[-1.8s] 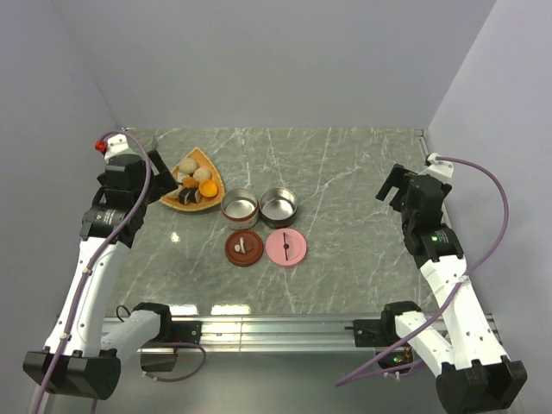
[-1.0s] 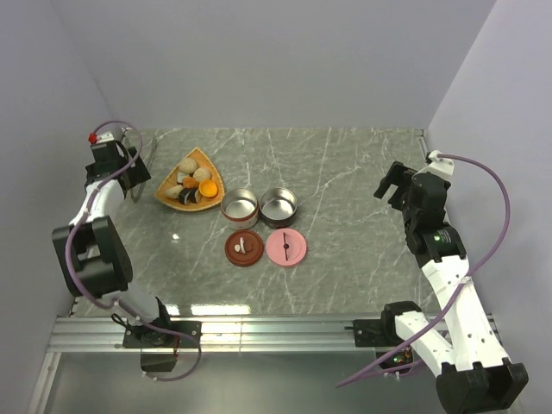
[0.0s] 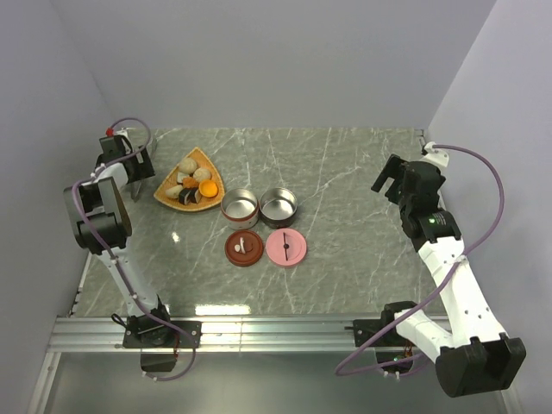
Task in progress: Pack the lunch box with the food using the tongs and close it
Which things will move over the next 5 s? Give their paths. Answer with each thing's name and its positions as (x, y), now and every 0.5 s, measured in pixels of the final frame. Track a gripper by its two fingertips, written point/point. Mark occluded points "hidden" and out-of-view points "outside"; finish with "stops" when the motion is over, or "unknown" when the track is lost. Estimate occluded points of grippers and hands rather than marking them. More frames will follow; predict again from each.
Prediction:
metal tongs: (142, 168) (142, 168) (136, 168) (130, 157) (148, 164) (168, 185) (168, 183) (172, 177) (178, 179) (179, 179) (176, 168)
round beige bun: (188, 166) (188, 166) (188, 166) (188, 166) (188, 166) (188, 166) (188, 166) (188, 166) (188, 166) (188, 166) (185, 152)
robot's left gripper: (125, 180)/(150, 173) (128, 184)/(149, 178) (133, 182)/(142, 180) (127, 171)/(137, 168) (147, 175)/(158, 173) (161, 197)/(172, 195) (163, 195)/(174, 193) (164, 187)/(176, 185) (172, 189)/(185, 187) (173, 190)/(183, 188) (170, 177)/(179, 176)
robot's right gripper: (381, 177)/(410, 190) (379, 174)/(408, 187) (378, 174)/(407, 186) (375, 169)/(403, 181) (373, 165)/(401, 176) stops

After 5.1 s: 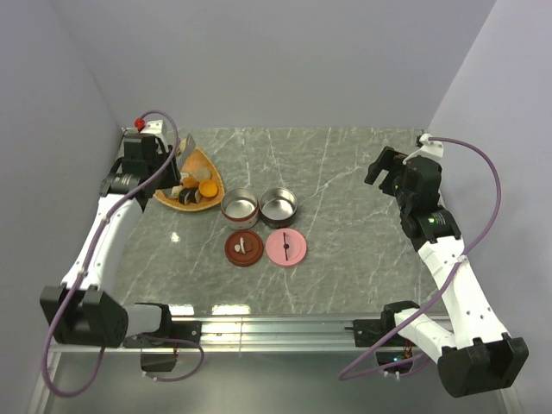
metal tongs: (175, 164) (192, 194) (207, 206) (215, 212) (207, 200) (191, 190) (173, 192) (171, 198) (172, 202) (172, 201) (172, 195)
round beige bun: (184, 147) (206, 168) (226, 187) (233, 198) (235, 205) stops
robot's left gripper: (170, 177)/(179, 175) (180, 208)/(189, 208) (197, 218)/(206, 219) (202, 224)/(214, 224) (199, 222)/(212, 221) (178, 203)/(191, 200) (161, 206)/(175, 201) (163, 215)/(178, 209) (166, 215)/(180, 209) (167, 213)/(177, 209) (166, 206)/(174, 202)
robot's right gripper: (371, 165)/(400, 175) (369, 165)/(397, 176) (369, 170)/(397, 181) (370, 172)/(397, 183) (370, 174)/(397, 185) (370, 174)/(397, 186) (368, 175)/(396, 185) stops

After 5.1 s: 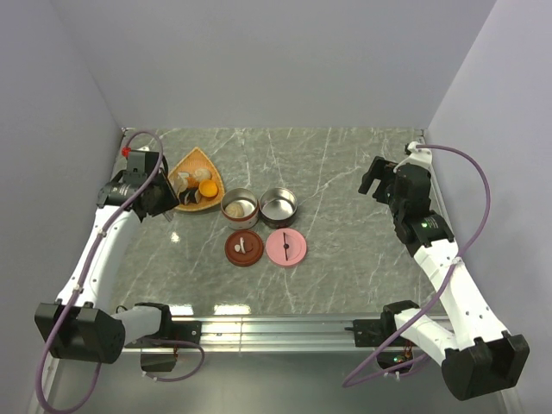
metal tongs: (172, 193) (204, 199) (219, 205) (219, 205) (213, 195) (197, 174) (192, 176) (192, 182) (191, 182) (185, 178) (178, 181)
pale dumpling: (179, 184) (224, 185) (242, 193) (243, 196) (246, 199) stops
robot's left gripper: (168, 206)/(176, 203) (203, 212)/(210, 210) (210, 215)/(218, 214) (208, 216)/(219, 215) (203, 213)/(218, 212) (181, 184)/(195, 181) (181, 184)/(195, 182) (184, 190)/(198, 189) (187, 193)/(197, 192) (176, 181)/(188, 179) (171, 202)/(184, 199)

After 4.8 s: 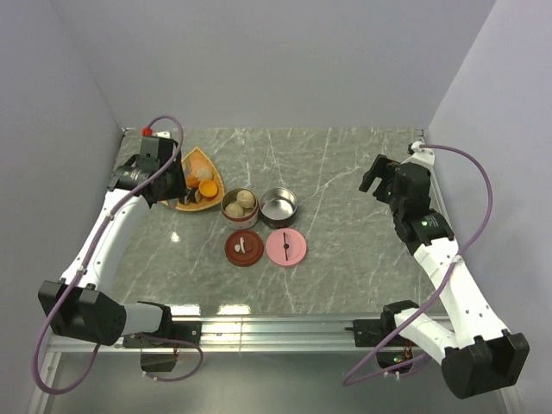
metal tongs: (178, 179) (180, 184) (182, 188) (183, 191) (182, 190) (183, 191) (181, 181) (199, 185) (238, 193) (248, 200) (250, 199)
orange fried chicken piece: (191, 183) (191, 183) (191, 183) (191, 183) (191, 183) (191, 183) (193, 175) (216, 175) (263, 185) (274, 196) (278, 206)
robot's left gripper: (170, 194)/(183, 191) (175, 203)/(188, 200) (177, 203)/(189, 200) (176, 203)/(188, 201) (173, 201)/(185, 199) (177, 202)/(187, 200) (175, 190)/(184, 189) (195, 194)/(203, 193) (231, 206)/(239, 206) (238, 211)/(247, 211) (238, 208)/(250, 209)

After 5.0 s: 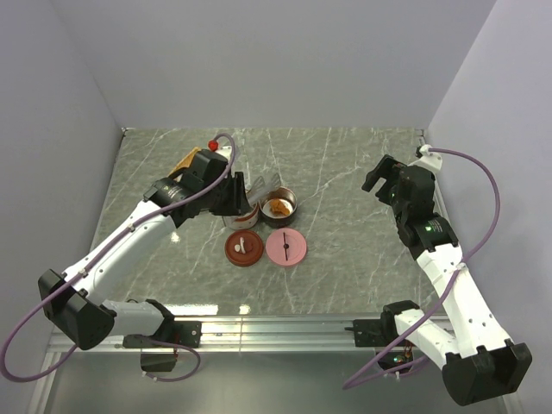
metal tongs: (250, 198) (199, 192) (183, 203) (189, 194) (191, 197) (191, 197) (186, 182) (202, 193) (210, 212) (209, 220) (209, 213)
round orange tart: hidden (208, 188) (208, 188) (208, 188) (208, 188) (209, 187) (207, 166) (230, 176) (240, 198) (237, 208) (238, 210)
robot's left gripper: (237, 208)/(249, 208) (192, 204)/(205, 201) (176, 214)/(189, 211) (182, 205)/(194, 202) (185, 207)/(195, 205) (189, 208)/(195, 207) (186, 194)/(191, 193) (194, 198)/(200, 198) (204, 226)/(210, 226) (200, 232)/(207, 232) (198, 225)/(210, 225)
robot's right gripper: (369, 174)/(396, 186) (365, 175)/(392, 186) (363, 175)/(390, 186) (363, 176)/(391, 187) (363, 176)/(391, 187) (363, 176)/(391, 187) (363, 176)/(391, 187) (363, 178)/(390, 189) (362, 179)/(390, 190) stops

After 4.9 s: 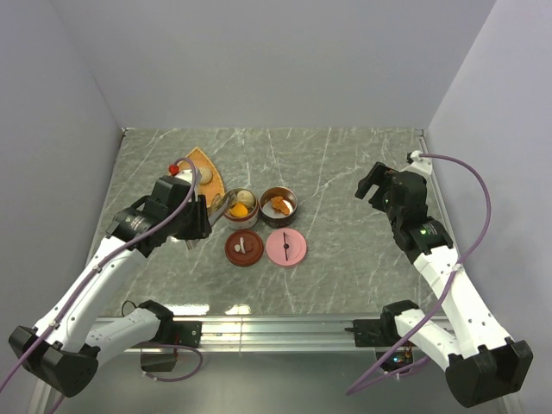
metal tongs: (210, 218) (201, 200) (182, 207) (185, 213) (186, 213) (186, 210) (184, 197) (185, 187) (223, 197) (246, 204) (248, 208)
seaweed-wrapped sushi piece: hidden hidden (195, 195) (195, 195) (194, 194) (192, 192) (191, 184) (195, 173) (235, 182) (260, 191) (264, 201)
robot's left gripper: (198, 229)/(210, 229) (194, 211)/(206, 210) (175, 218)/(188, 216) (179, 225)/(190, 223) (181, 224)/(193, 221) (180, 221)/(192, 218) (183, 209)/(191, 208) (180, 195)/(187, 193) (234, 206)/(241, 206) (238, 210)/(245, 210) (241, 216)/(249, 217)

